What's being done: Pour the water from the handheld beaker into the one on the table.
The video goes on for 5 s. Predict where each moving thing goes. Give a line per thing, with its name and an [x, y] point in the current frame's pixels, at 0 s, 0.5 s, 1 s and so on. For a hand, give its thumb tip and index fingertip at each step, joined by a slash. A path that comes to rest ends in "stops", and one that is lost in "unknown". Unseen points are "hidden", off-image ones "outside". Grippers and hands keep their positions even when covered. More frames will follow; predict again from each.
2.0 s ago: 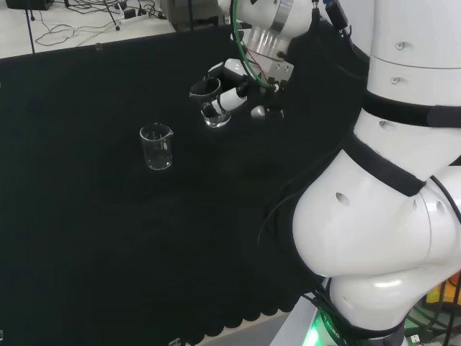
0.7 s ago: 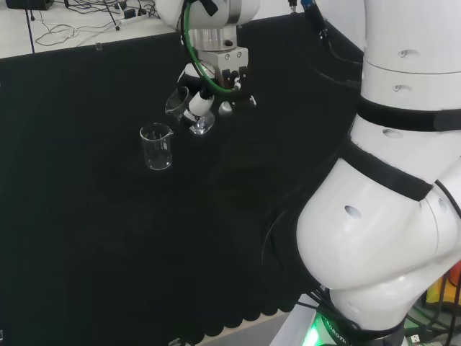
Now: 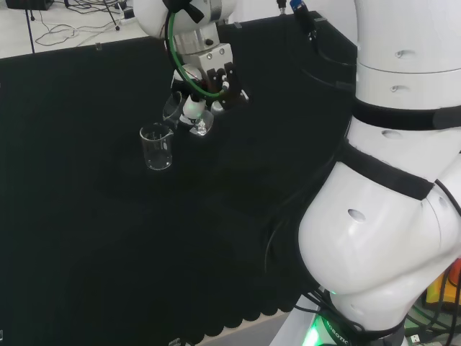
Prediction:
clear glass beaker: [188, 115] [187, 115] [185, 114] [183, 113] [182, 112] stops
white robot hand: [183, 127]/[176, 97] [181, 128]/[175, 97] [180, 128]/[173, 98] [179, 128]/[172, 98] [178, 128]/[171, 99] [177, 128]/[170, 99] [176, 128]/[169, 99] stops

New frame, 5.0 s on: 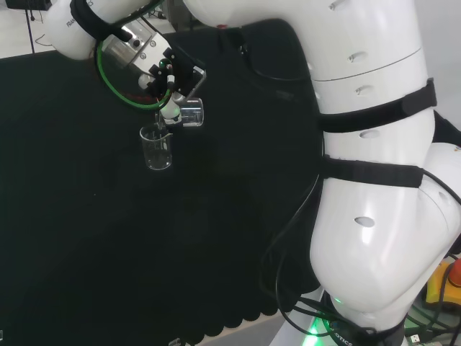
white robot hand: [175, 130]/[166, 101] [176, 128]/[167, 99] [175, 128]/[166, 99] [174, 128]/[165, 99] [172, 128]/[162, 100] [168, 130]/[159, 101] [167, 130]/[157, 101] stops

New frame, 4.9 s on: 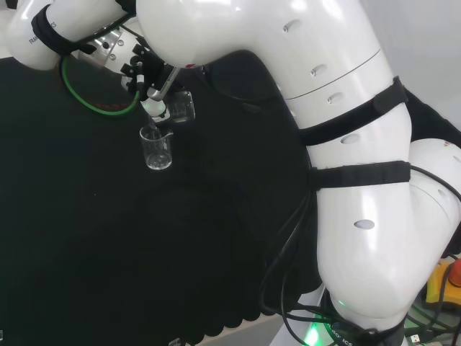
robot's hand: [165, 114] [164, 114] [162, 115] [161, 115] [163, 115] [164, 114] [164, 115] [163, 116] [163, 115] [162, 111] [158, 106]

